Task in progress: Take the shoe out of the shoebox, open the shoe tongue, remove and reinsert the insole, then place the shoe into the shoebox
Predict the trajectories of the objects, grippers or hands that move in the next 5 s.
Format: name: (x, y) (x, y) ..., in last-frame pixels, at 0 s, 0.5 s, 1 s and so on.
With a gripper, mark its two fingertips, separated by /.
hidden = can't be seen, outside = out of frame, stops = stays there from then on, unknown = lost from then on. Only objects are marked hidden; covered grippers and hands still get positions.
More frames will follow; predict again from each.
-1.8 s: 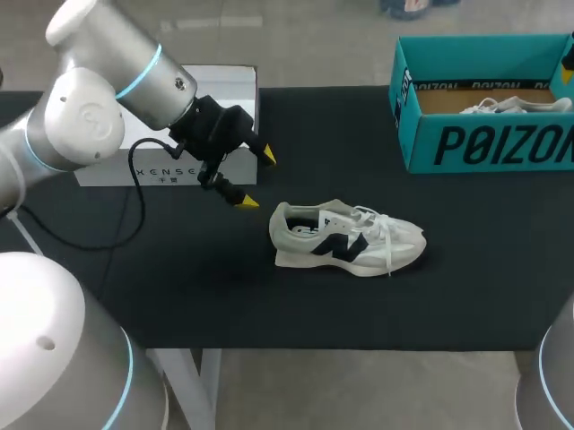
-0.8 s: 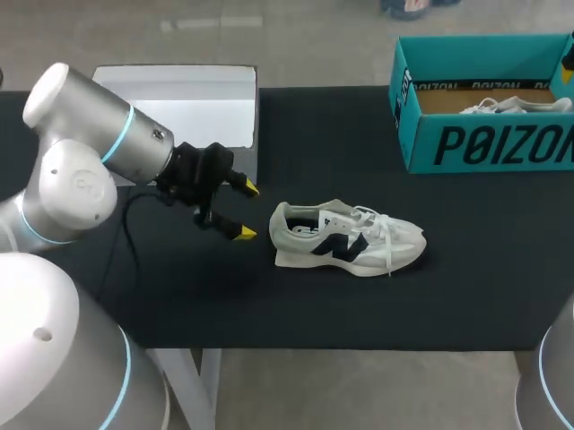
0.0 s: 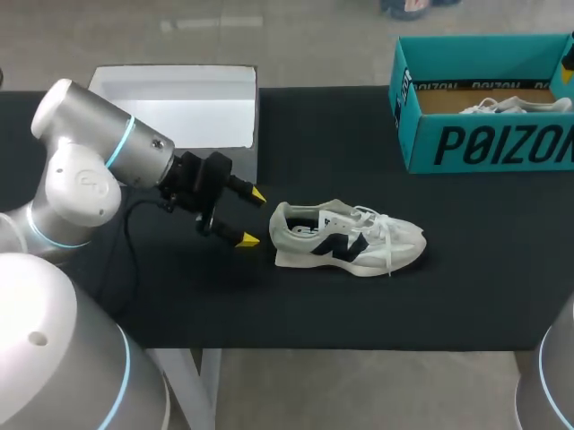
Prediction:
robot's left gripper: (262, 208)/(256, 243) (269, 206)/(263, 242) (275, 219)/(272, 253) (281, 222)/(279, 254) (288, 224)/(286, 257) (292, 229)/(290, 258) stops
robot's right gripper: (565, 83)/outside (565, 83)/outside (565, 83)/outside (565, 83)/outside (565, 83)/outside (565, 83)/outside (553, 82)/outside (519, 104)/(557, 105) (520, 106)/(558, 107) (484, 122)/(527, 128) (427, 181)/(471, 179)

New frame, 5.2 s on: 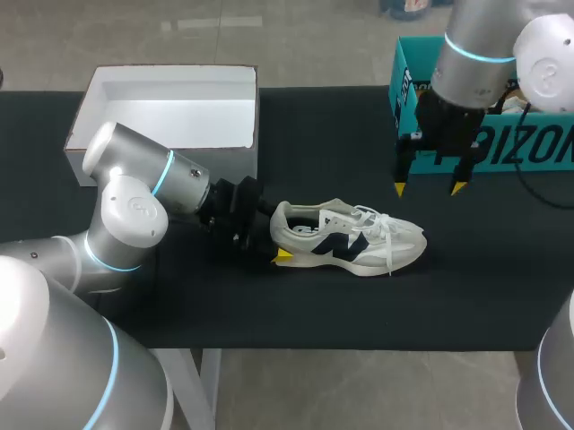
robot's right gripper: (401, 193)/(446, 193) (350, 205)/(396, 208) (334, 206)/(380, 208) (339, 206)/(385, 210) (315, 214)/(361, 216) (317, 224)/(354, 224) (348, 213)/(353, 213) (405, 217)/(406, 217) (415, 234)/(418, 235) (361, 215)/(400, 218) (348, 226)/(390, 216)

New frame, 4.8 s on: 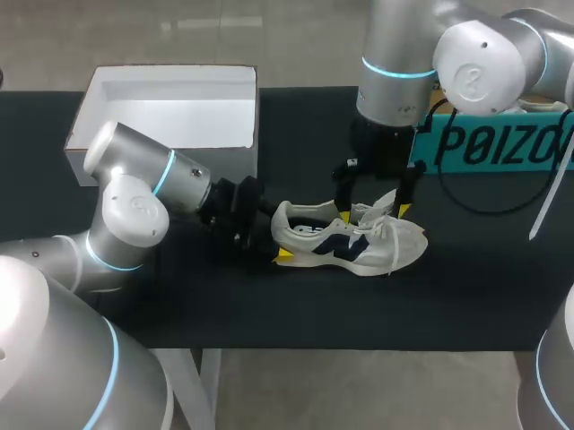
robot's right gripper: (347, 224)/(393, 218) (328, 192)/(357, 178) (329, 182)/(330, 179) (325, 193)/(325, 193) (326, 202)/(326, 202) (327, 222)/(327, 222) (336, 236)/(336, 236) (334, 225)/(334, 224) (337, 224)/(337, 223) (338, 237)/(337, 222) (336, 240)/(336, 235)

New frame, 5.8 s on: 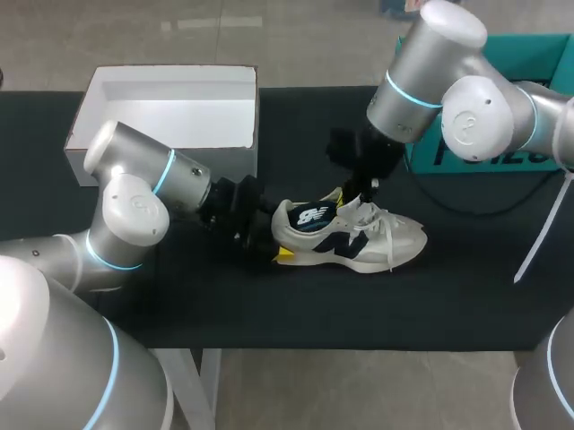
black insole with white logo: (346, 227) (340, 209) (335, 191) (331, 171) (329, 145) (328, 136) (338, 120) (350, 101) (366, 120) (360, 146) (328, 193)
robot's right gripper: (341, 211)/(341, 211) (327, 192)/(327, 191) (318, 182)/(318, 181) (335, 156)/(335, 156) (329, 125)/(329, 124) (330, 125)/(331, 124) (345, 86)/(345, 85) (354, 89)/(354, 89) (378, 109)/(378, 108) (379, 127)/(379, 127) (338, 174)/(338, 174)

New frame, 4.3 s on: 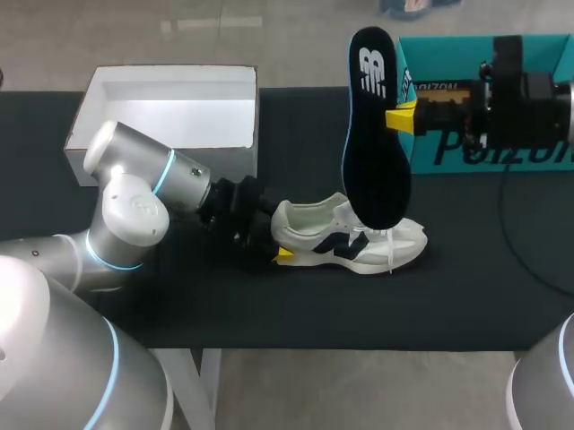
black insole with white logo: (376, 132) (337, 167) (332, 201) (339, 214) (337, 223) (335, 232) (338, 233) (345, 222) (352, 211) stops
robot's left gripper: (293, 229)/(291, 256) (293, 229)/(291, 257) (293, 229)/(291, 257) (284, 221)/(282, 255) (287, 217)/(285, 253) (290, 207)/(281, 240) (290, 196)/(282, 230) (290, 190)/(286, 223) (290, 187)/(289, 221) (290, 190)/(289, 224) (309, 179)/(308, 214)
robot's right gripper: (386, 119)/(386, 119) (348, 146)/(348, 146) (344, 188)/(345, 187) (351, 197)/(351, 197) (355, 204)/(356, 204) (349, 219)/(350, 218) (353, 224)/(353, 223) (360, 222)/(360, 221) (368, 198)/(368, 197) (364, 192)/(364, 192) (361, 194)/(361, 194)

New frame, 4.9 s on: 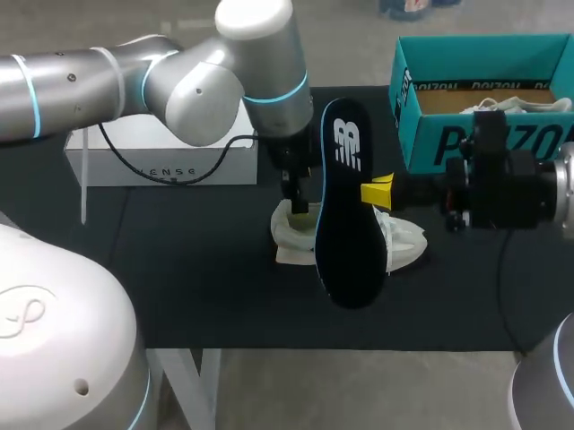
white sneaker with black logo: (347, 236) (347, 236) (346, 232) (345, 228) (333, 212) (328, 201) (325, 198) (326, 196) (329, 200) stops
robot's left gripper: (305, 180)/(304, 215) (327, 188)/(325, 215) (337, 211)/(336, 214) (337, 209)/(337, 211) (329, 198)/(328, 199) (336, 188)/(334, 188) (333, 187)/(331, 186) (334, 183)/(332, 183) (338, 191)/(336, 190) (355, 168)/(329, 166) (364, 129)/(320, 134)

